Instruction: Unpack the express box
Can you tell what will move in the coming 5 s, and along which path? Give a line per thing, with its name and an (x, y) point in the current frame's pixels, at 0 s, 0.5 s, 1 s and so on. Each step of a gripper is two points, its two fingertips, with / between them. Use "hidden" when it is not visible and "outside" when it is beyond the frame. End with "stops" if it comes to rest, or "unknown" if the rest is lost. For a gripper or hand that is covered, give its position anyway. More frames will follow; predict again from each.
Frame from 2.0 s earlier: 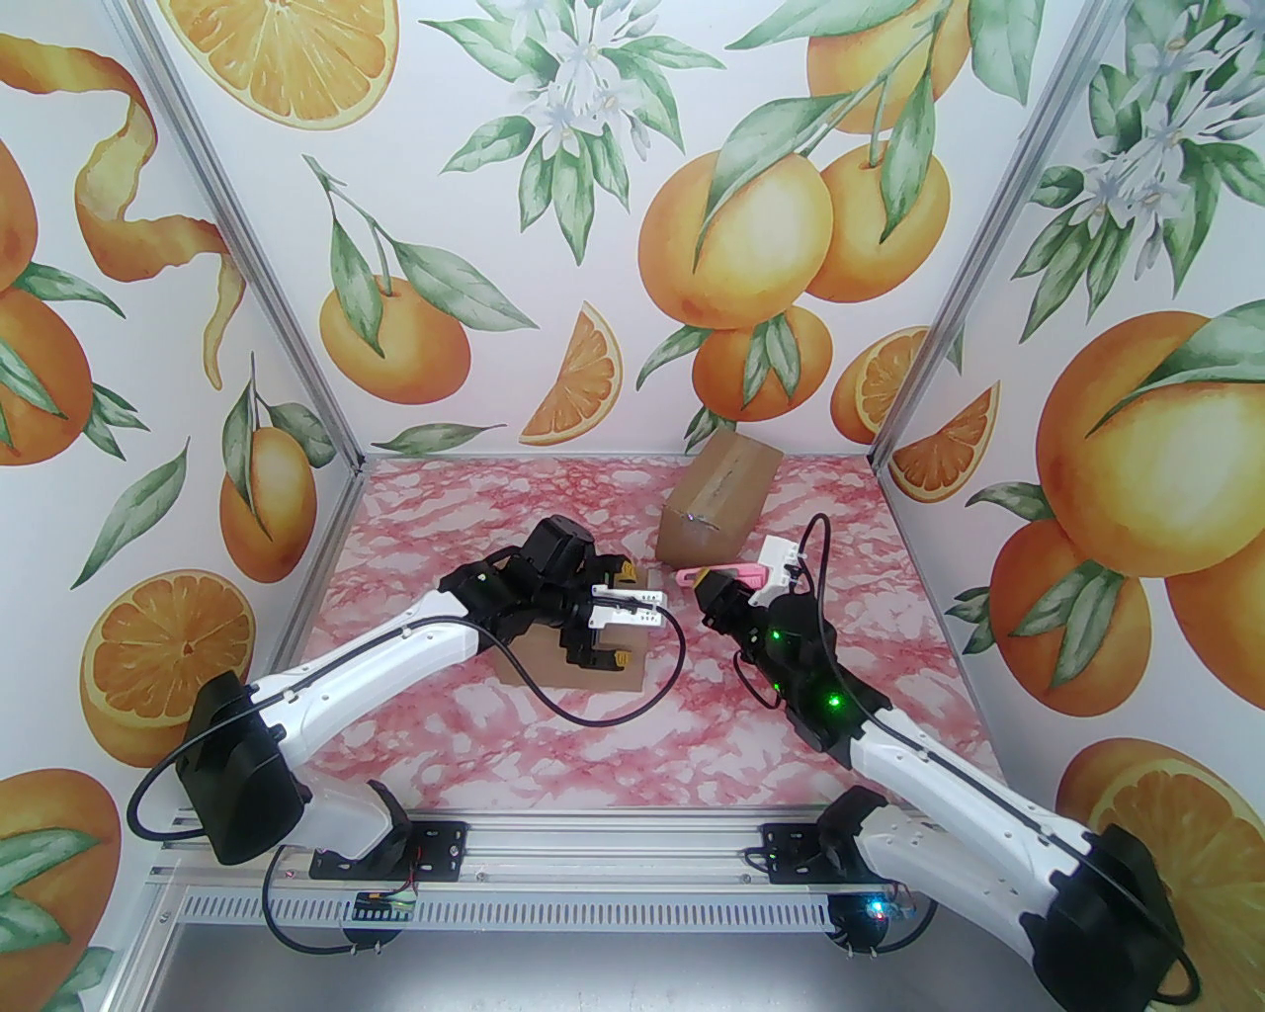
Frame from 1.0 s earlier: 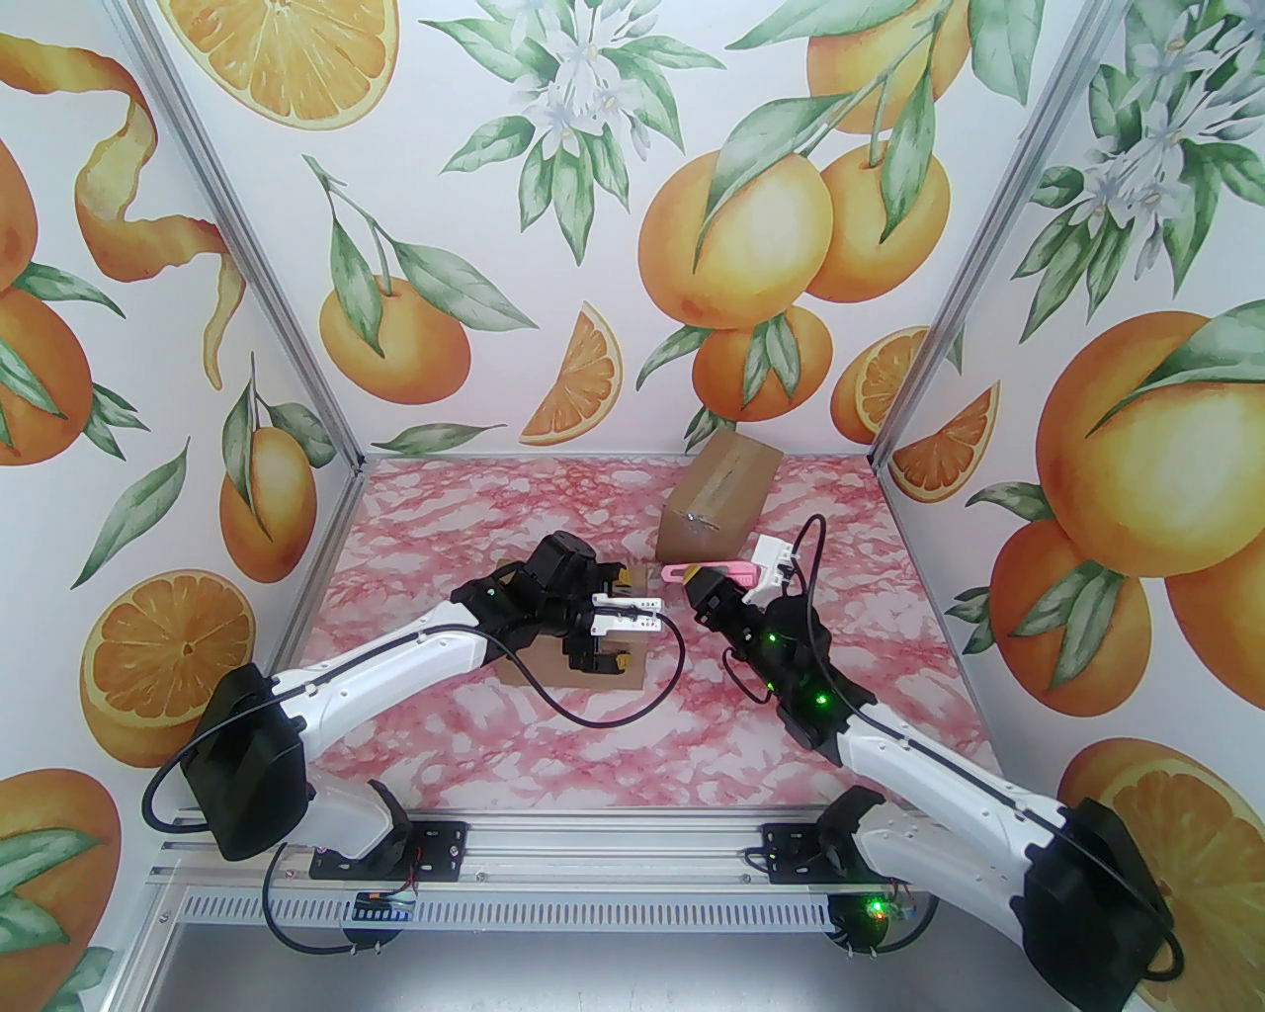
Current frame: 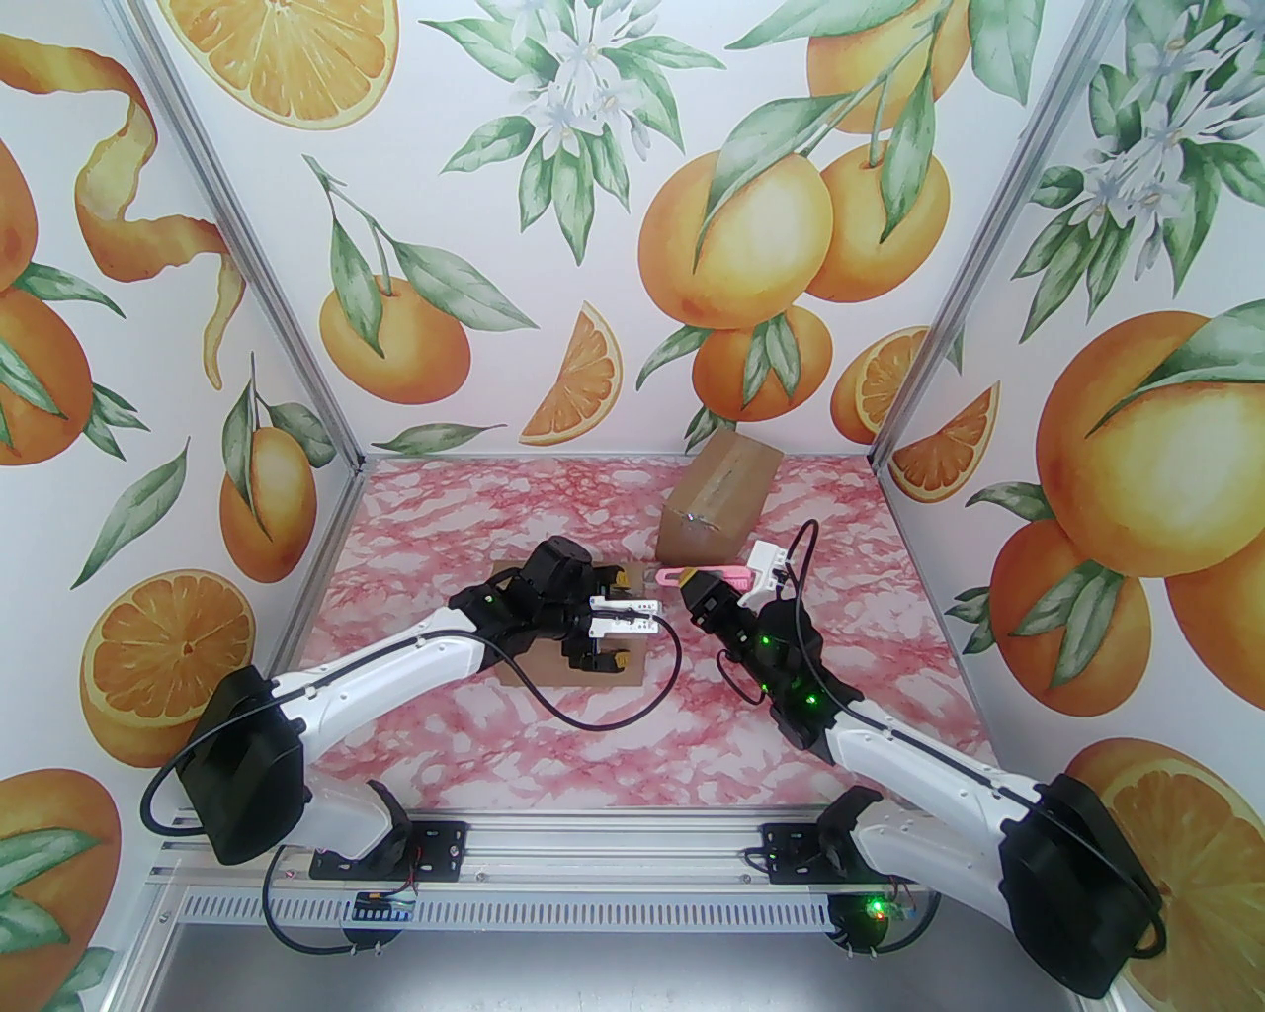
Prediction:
taped brown cardboard box: (569, 621) (565, 621) (559, 621) (556, 614) (557, 613) (557, 611) (557, 611) (553, 607) (548, 605) (547, 605) (562, 602)
left gripper: (627, 660)/(629, 579) (623, 658)/(623, 581) (619, 656)/(615, 583) (619, 646)/(606, 578) (619, 644)/(606, 577) (620, 640)/(604, 576) (608, 642)/(598, 574) (603, 644)/(600, 574) (605, 641)/(607, 574) (613, 637)/(615, 572) (618, 633)/(619, 570)

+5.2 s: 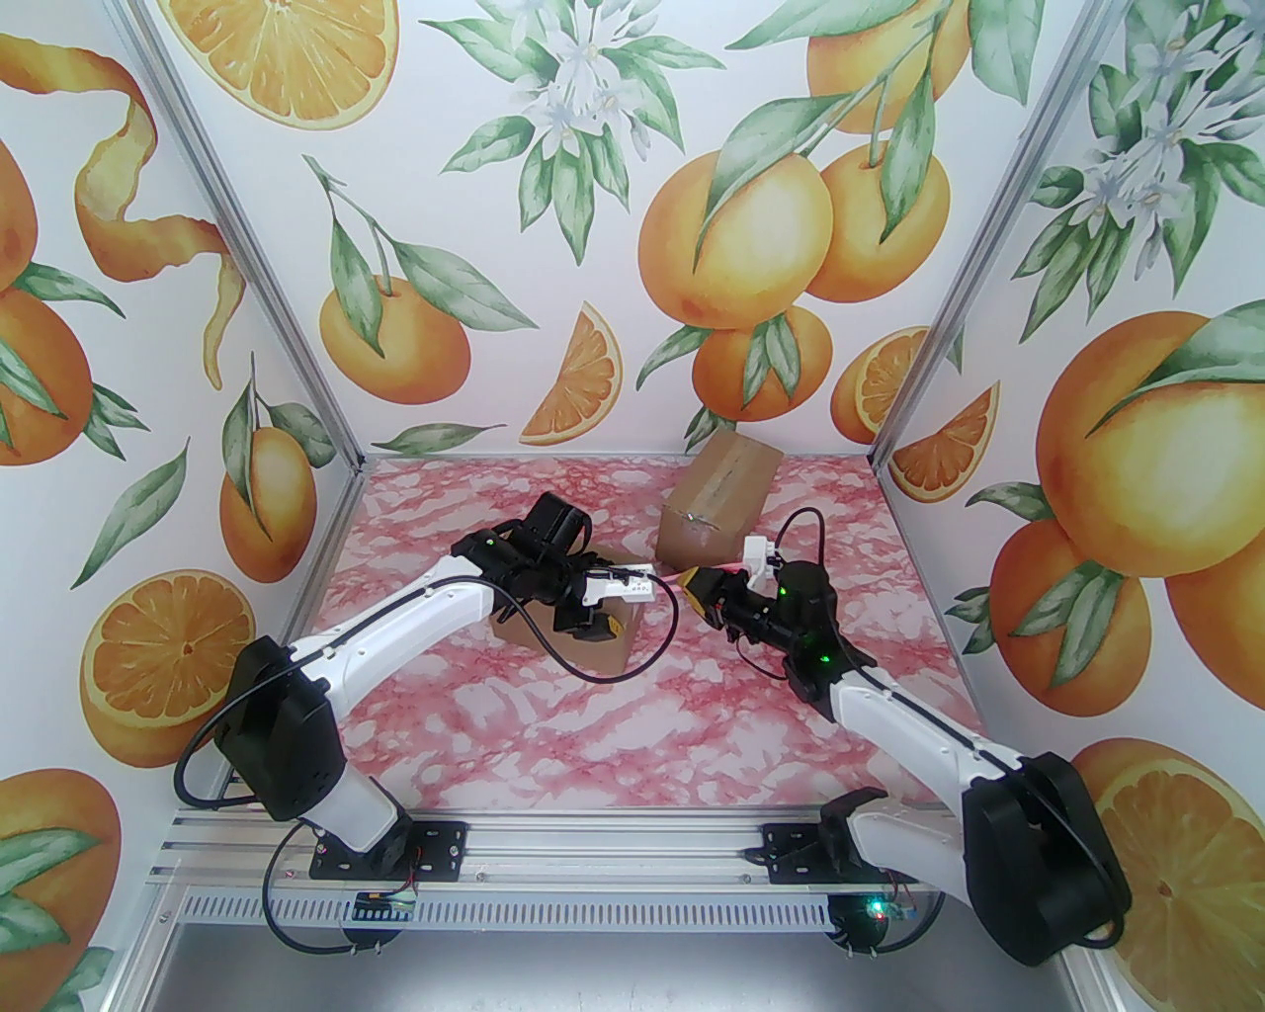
taped brown cardboard box: (571, 601) (564, 584) (556, 568) (558, 565) (566, 571) (574, 577) stops
pink utility knife: (712, 573) (707, 562) (703, 552) (680, 533) (644, 510) (608, 486) (621, 494) (668, 524) (706, 547) (707, 550) (709, 563)
left gripper: (621, 630)/(621, 569) (616, 608)/(608, 549) (611, 586)/(596, 528) (592, 578)/(577, 528) (565, 579)/(553, 541) (537, 581)/(529, 554) (546, 587)/(546, 552) (581, 598)/(590, 541) (609, 608)/(625, 533) (612, 612)/(628, 538) (619, 612)/(630, 537)
right gripper: (678, 581)/(688, 569) (678, 570)/(688, 559) (678, 560)/(688, 548) (658, 544)/(668, 533) (625, 525)/(636, 515) (592, 506)/(604, 497) (606, 511)/(617, 503) (650, 534)/(661, 524) (686, 551)/(696, 541) (687, 554)/(697, 544) (690, 565)/(700, 555)

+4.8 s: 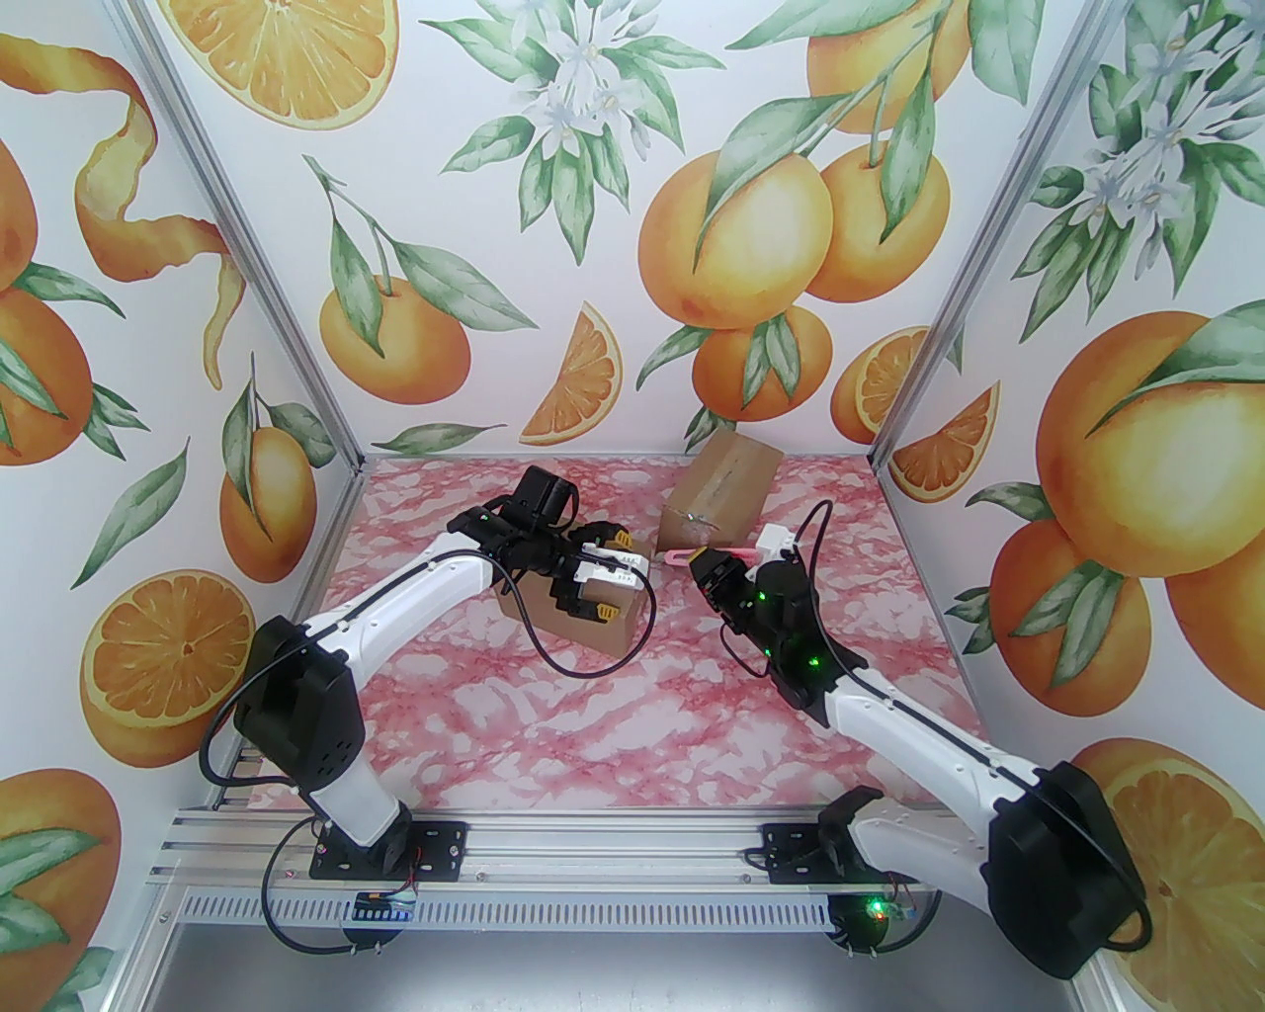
pink utility knife: (710, 557) (708, 571) (717, 580) (726, 588) (725, 592) (711, 589) (702, 587) stops
left gripper: (617, 615)/(630, 540) (623, 609)/(630, 534) (623, 602)/(626, 530) (624, 595)/(621, 526) (624, 592)/(619, 524) (623, 594)/(619, 525) (623, 595)/(619, 526) (626, 595)/(621, 526) (628, 595)/(622, 526) (629, 591)/(619, 522) (625, 584)/(612, 518)
right gripper: (690, 561)/(700, 551) (690, 571)/(700, 561) (697, 577)/(708, 568) (705, 583)/(716, 575) (704, 586)/(716, 578) (689, 583)/(701, 576) (680, 581)/(692, 575) stops

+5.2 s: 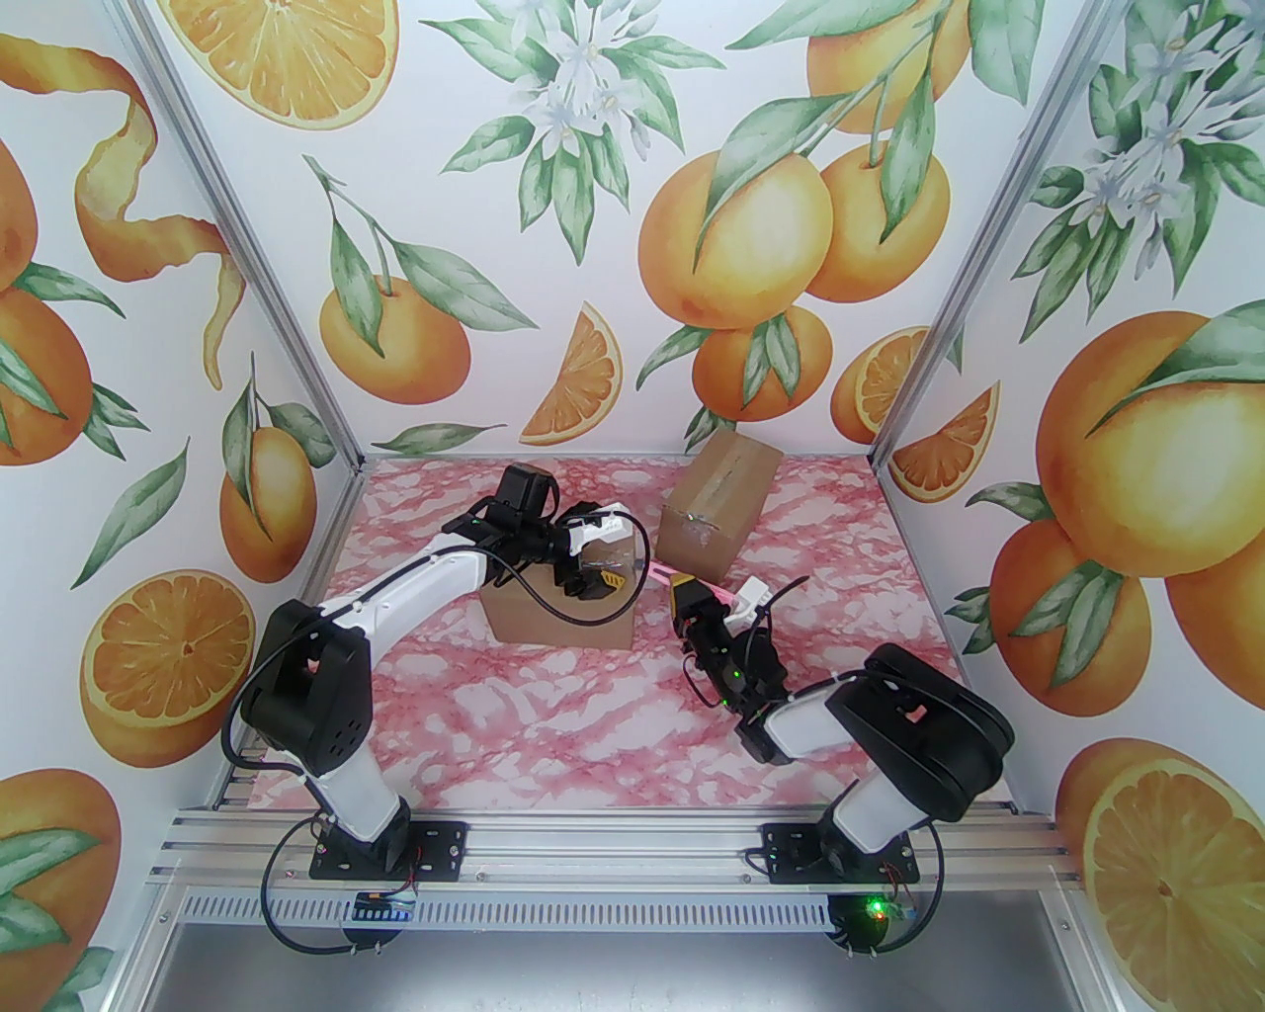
taped brown cardboard box: (557, 581) (571, 571) (593, 555) (591, 557) (597, 554) (610, 547) (617, 542) (621, 542) (629, 541) (638, 539) (642, 537)
pink utility knife: (694, 585) (690, 587) (690, 589) (687, 591) (692, 586) (702, 583) (696, 586) (699, 587) (708, 586) (720, 584) (726, 586)
left gripper: (623, 581)/(609, 516) (617, 573)/(599, 512) (613, 565)/(595, 508) (591, 603)/(592, 528) (598, 617)/(612, 541) (621, 606)/(628, 534) (636, 593)/(637, 522) (610, 600)/(618, 526) (599, 603)/(621, 536) (618, 596)/(640, 540) (637, 588)/(650, 534)
right gripper: (672, 581)/(684, 573) (670, 585)/(682, 577) (672, 587)/(684, 579) (667, 589)/(679, 581) (672, 584)/(684, 576) (682, 580)/(694, 572) (678, 584)/(689, 574) (681, 585)/(693, 577) (691, 583)/(703, 575) (701, 580)/(713, 572) (706, 581)/(718, 572)

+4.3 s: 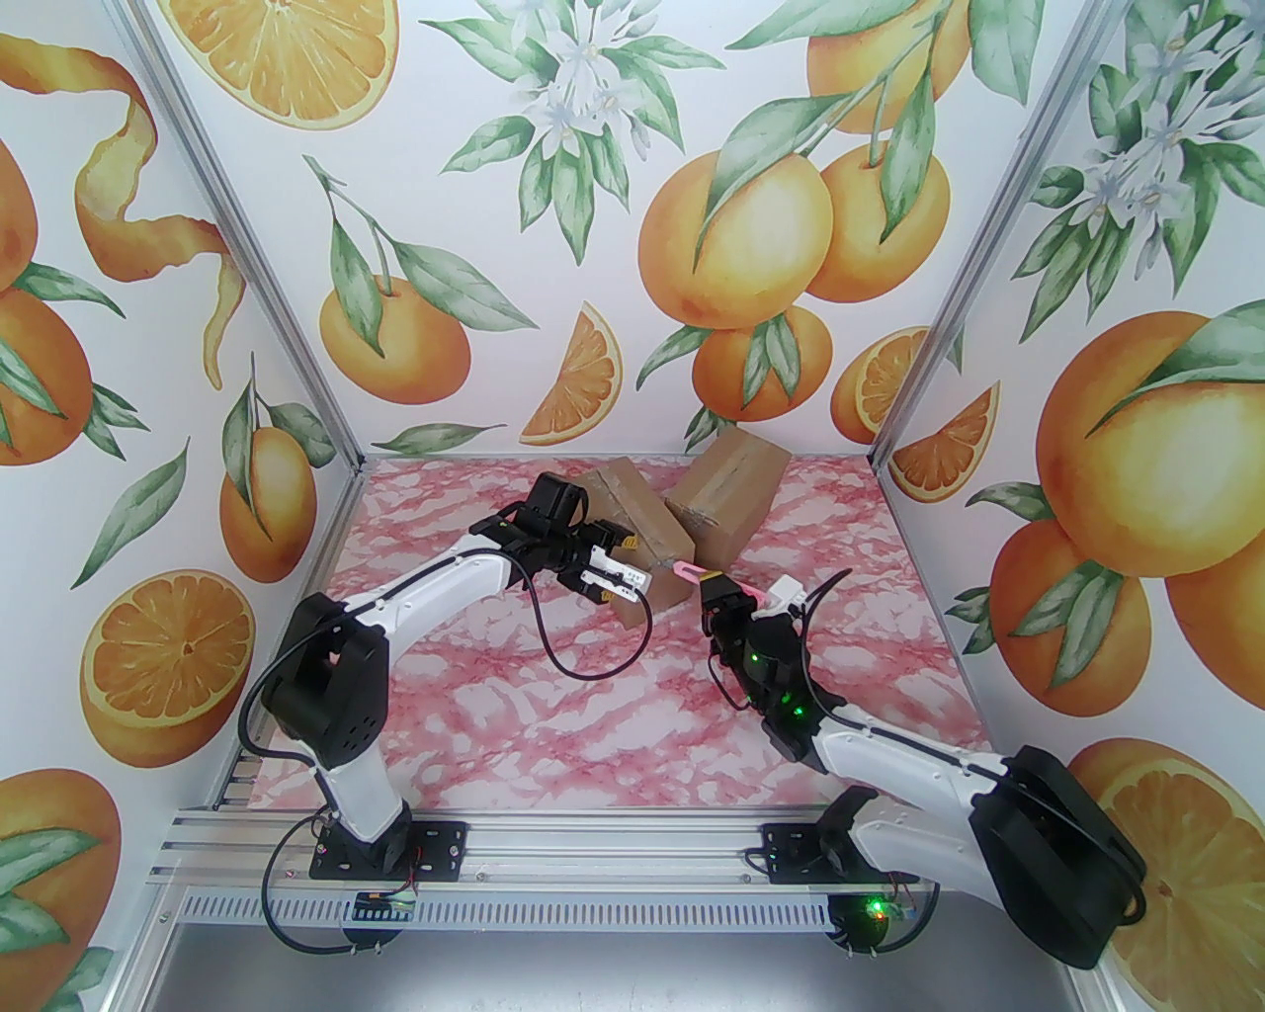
pink utility knife: (718, 583) (724, 585) (730, 588) (751, 587) (778, 618) (768, 661) (747, 643) (726, 624) stops
left gripper: (611, 599)/(636, 542) (630, 591)/(646, 536) (649, 584)/(656, 531) (652, 578)/(656, 525) (636, 569)/(635, 508) (628, 547)/(615, 484) (626, 527)/(610, 480) (625, 506)/(606, 475) (614, 486)/(605, 467) (608, 503)/(602, 485) (599, 506)/(591, 487)
right gripper: (700, 579)/(712, 571) (704, 581)/(716, 572) (709, 582)/(721, 573) (729, 582)/(741, 572) (755, 614)/(766, 606) (750, 666)/(760, 648) (738, 661)/(748, 623) (726, 655)/(736, 598) (733, 555)/(747, 529) (657, 492)/(663, 473) (618, 484)/(622, 464)

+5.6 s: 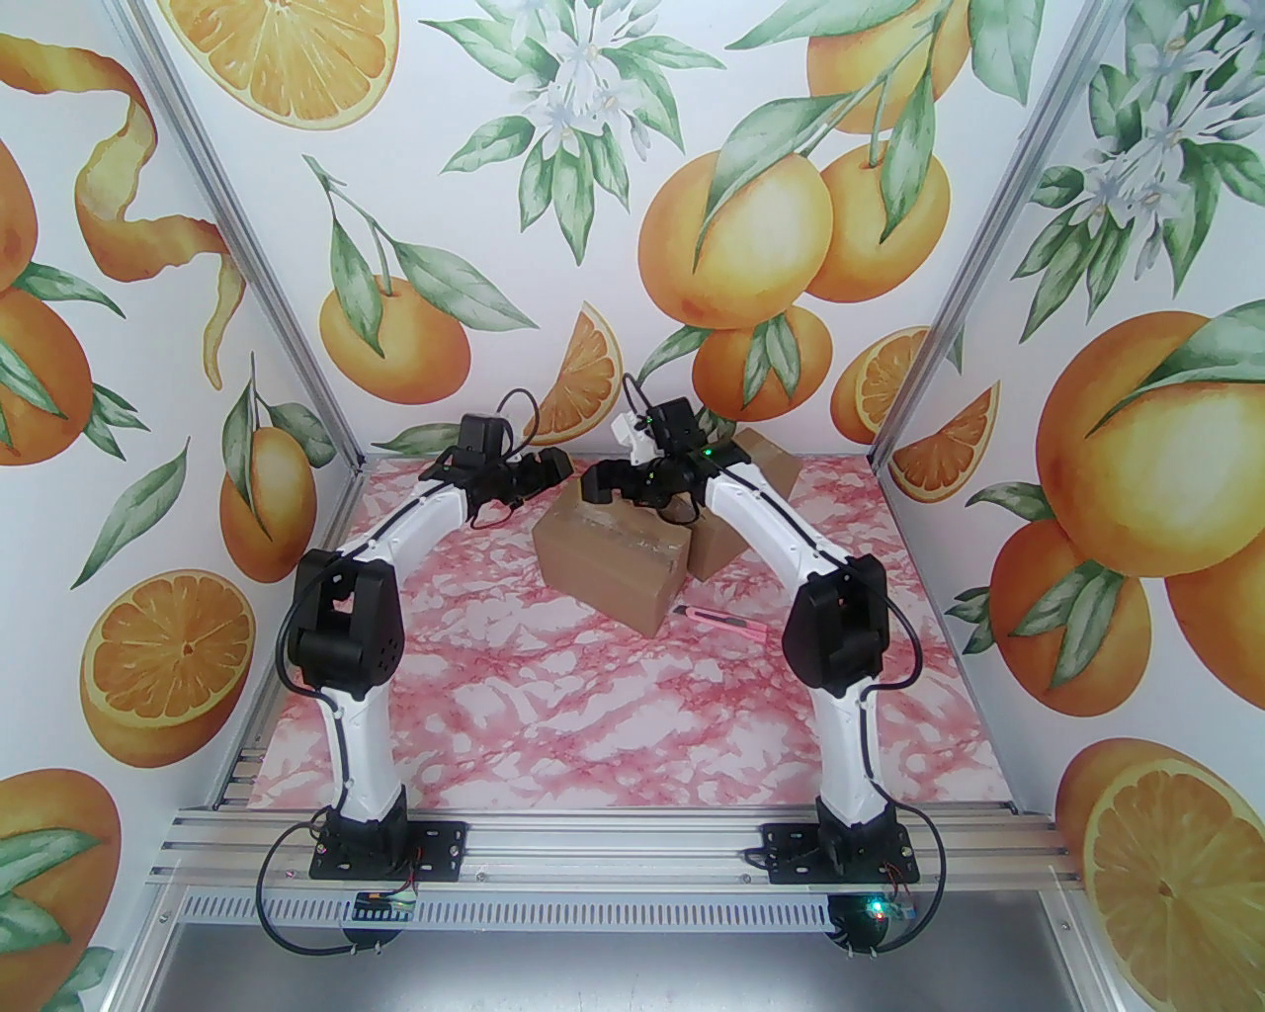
left gripper: (569, 474)/(561, 457) (524, 484)/(514, 465) (557, 539)/(546, 520) (569, 518)/(557, 498) (571, 520)/(561, 500) (574, 523)/(565, 502) (577, 527)/(570, 506) stops
right gripper: (585, 494)/(589, 472) (597, 502)/(597, 480) (597, 512)/(595, 490) (601, 547)/(599, 524) (583, 551)/(582, 529) (582, 552)/(580, 531) (586, 553)/(582, 532) (592, 553)/(585, 533) (606, 550)/(597, 529) (608, 554)/(598, 531) (601, 563)/(591, 540)

